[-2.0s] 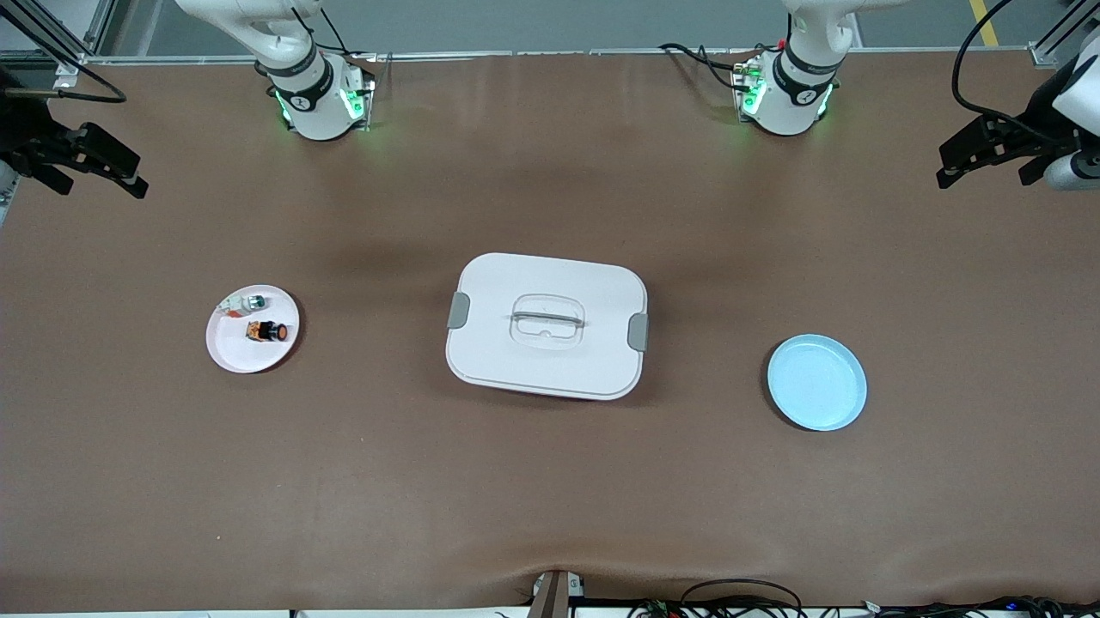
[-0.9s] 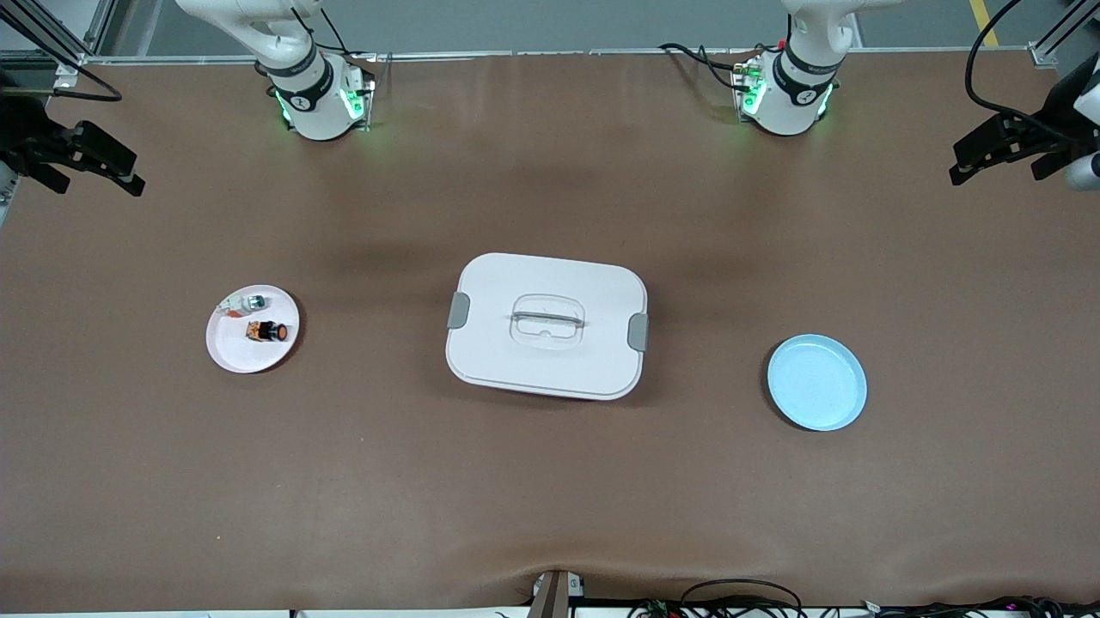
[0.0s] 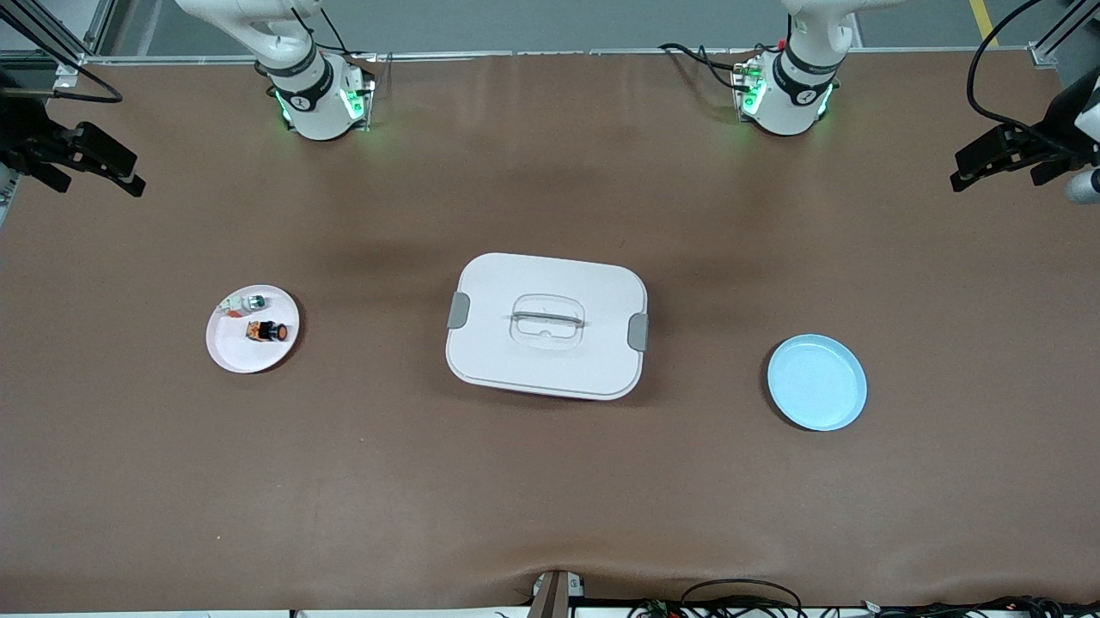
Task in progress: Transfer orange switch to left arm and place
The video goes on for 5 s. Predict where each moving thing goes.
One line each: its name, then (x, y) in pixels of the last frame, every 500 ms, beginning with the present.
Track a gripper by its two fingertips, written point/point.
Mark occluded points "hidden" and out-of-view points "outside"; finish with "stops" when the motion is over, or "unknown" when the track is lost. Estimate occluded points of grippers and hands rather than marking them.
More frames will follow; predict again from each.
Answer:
robot's left gripper: (957, 185)/(1031, 179) (951, 188)/(1025, 183) (949, 194)/(1022, 189) (942, 202)/(1016, 198) (940, 208)/(1012, 204) (936, 223)/(1007, 219) (931, 224)/(1001, 221) (921, 224)/(992, 220) (882, 225)/(952, 219) (846, 234)/(914, 225) (899, 246)/(966, 235)

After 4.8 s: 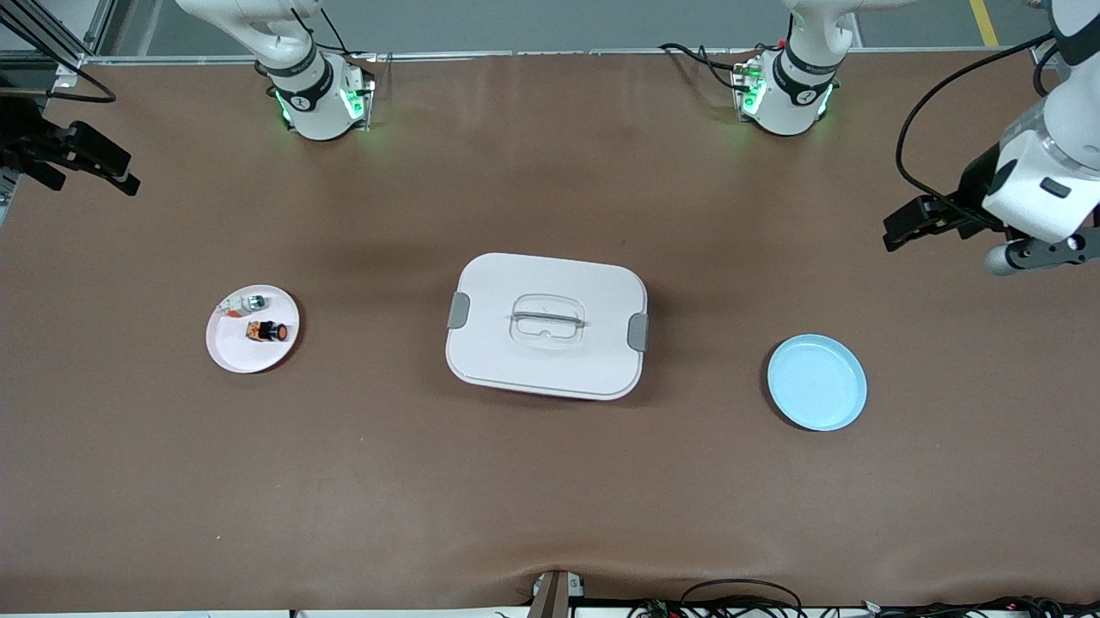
orange and black switch: (266, 331) (266, 331) (266, 331) (266, 331) (266, 331) (266, 331) (266, 331) (265, 330) (264, 329) (263, 328) (289, 327)
robot's left gripper: (888, 244)/(955, 233) (899, 249)/(967, 238) (892, 259)/(958, 248) (891, 266)/(956, 254) (891, 267)/(956, 256) (890, 267)/(956, 256) (889, 267)/(955, 256) (884, 265)/(950, 255) (884, 265)/(950, 255) (886, 267)/(952, 257) (896, 262)/(964, 252)
robot's right gripper: (66, 185)/(134, 190) (99, 229)/(162, 235) (130, 279)/(186, 287) (182, 313)/(229, 320) (229, 326)/(269, 333) (245, 329)/(285, 333) (240, 331)/(280, 332) (241, 328)/(280, 330) (243, 328)/(282, 329) (246, 325)/(275, 327) (255, 320)/(283, 329)

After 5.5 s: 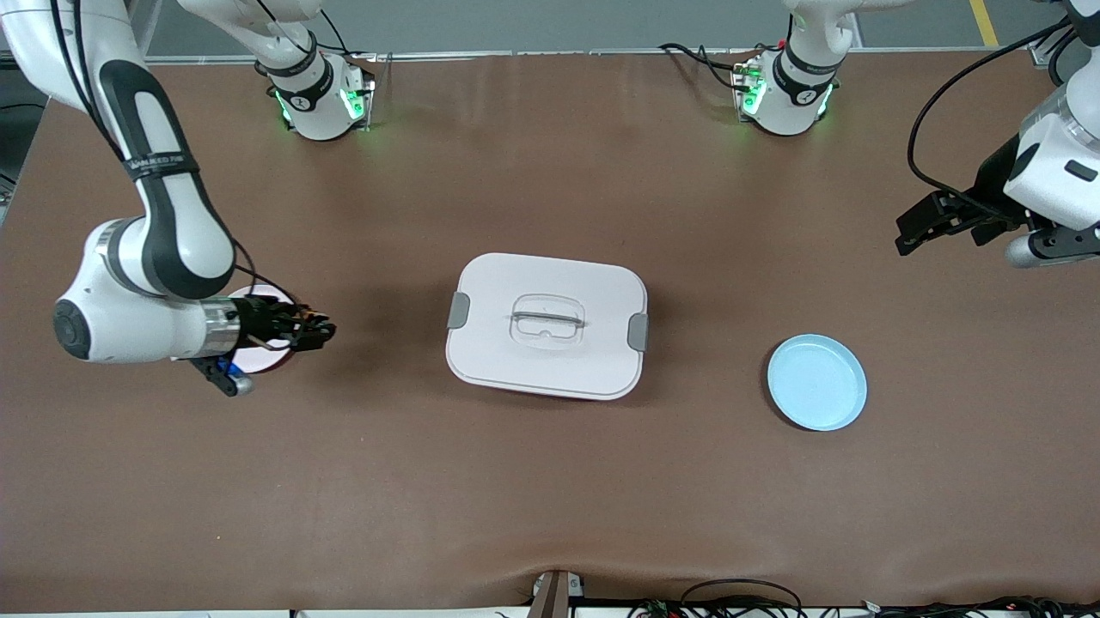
orange and black switch: (316, 326) (401, 314) (465, 290) (524, 283) (565, 276) (593, 267) (603, 267) (605, 270) (612, 278) (652, 318) (706, 326)
robot's left gripper: (902, 249)/(972, 240) (828, 222)/(900, 223) (744, 175)/(807, 192) (664, 181)/(718, 204) (598, 226)/(640, 245) (587, 255)/(618, 270) (583, 260)/(603, 270) (584, 265)/(597, 272) (588, 268)/(601, 277) (634, 298)/(650, 309) (699, 304)/(716, 315)
robot's right gripper: (304, 311)/(330, 329) (397, 295)/(421, 321) (468, 273)/(488, 307) (532, 268)/(544, 310) (577, 267)/(585, 311) (602, 247)/(609, 293) (614, 255)/(618, 302) (616, 258)/(619, 305) (616, 256)/(619, 311) (584, 270)/(591, 331) (485, 286)/(509, 338)

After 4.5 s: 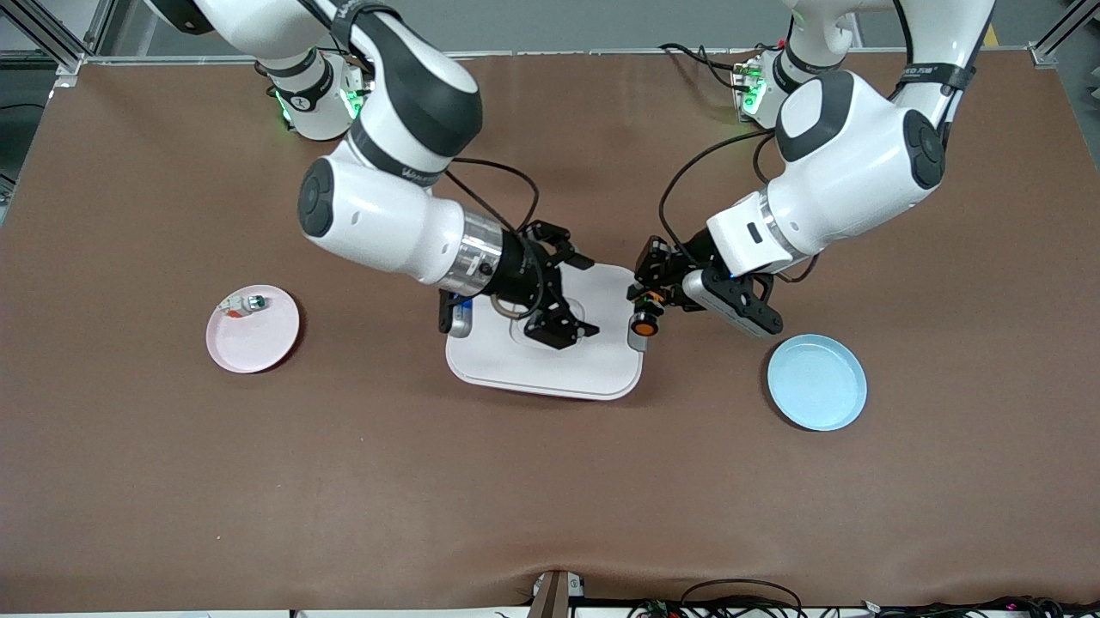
orange and black switch: (646, 318) (701, 325) (746, 335) (782, 347) (797, 357) (812, 368) (823, 377) (820, 381) stops
robot's left gripper: (629, 295)/(645, 305) (692, 303)/(709, 315) (760, 318)/(773, 332) (797, 334)/(806, 350) (817, 351)/(823, 367) (833, 367)/(835, 383) (831, 376)/(834, 391) (826, 369)/(837, 404) (843, 366)/(872, 409) (877, 349)/(928, 384) (911, 318)/(976, 342)
robot's right gripper: (591, 268)/(596, 329) (495, 285)/(517, 338) (349, 301)/(390, 335) (217, 301)/(272, 316) (133, 269)/(193, 279) (123, 256)/(187, 265) (125, 261)/(189, 266) (119, 258)/(184, 263) (89, 237)/(158, 244) (80, 240)/(145, 249) (90, 232)/(161, 238)

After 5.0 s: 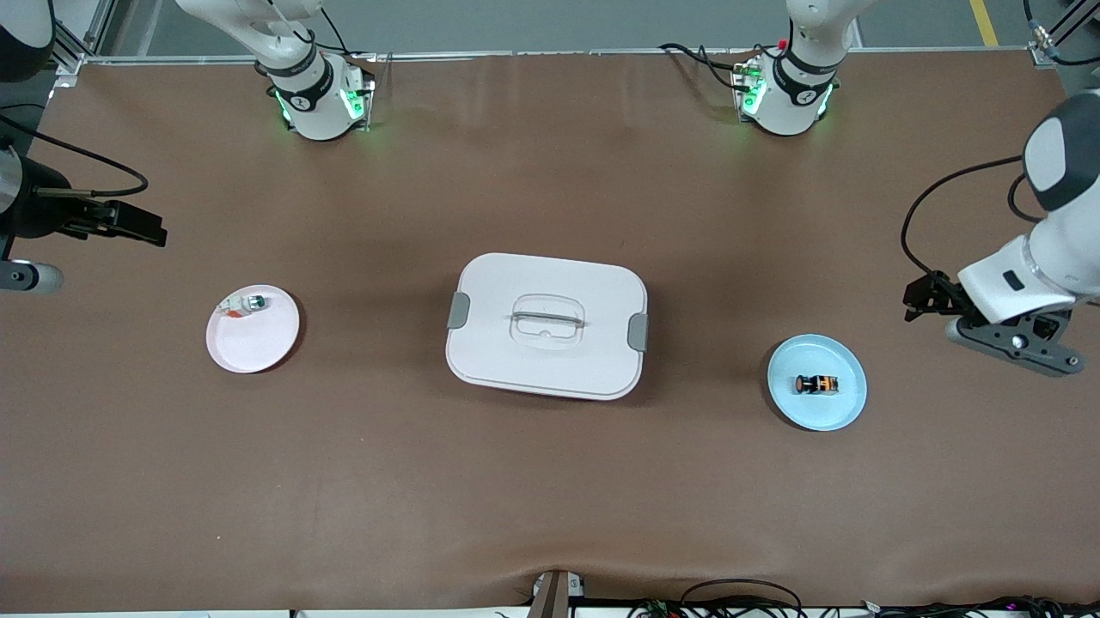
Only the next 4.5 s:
robot's left gripper: (911, 316)/(976, 339) (919, 269)/(993, 274) (937, 247)/(1015, 251) (947, 198)/(1024, 200) (946, 182)/(1024, 184) stops
robot's right gripper: (90, 232)/(161, 238) (91, 234)/(159, 241) (71, 222)/(141, 230) (63, 213)/(131, 223) (72, 201)/(139, 210) (76, 200)/(141, 211) (73, 198)/(138, 209) (72, 195)/(138, 206) (69, 201)/(136, 210) (63, 204)/(131, 211)

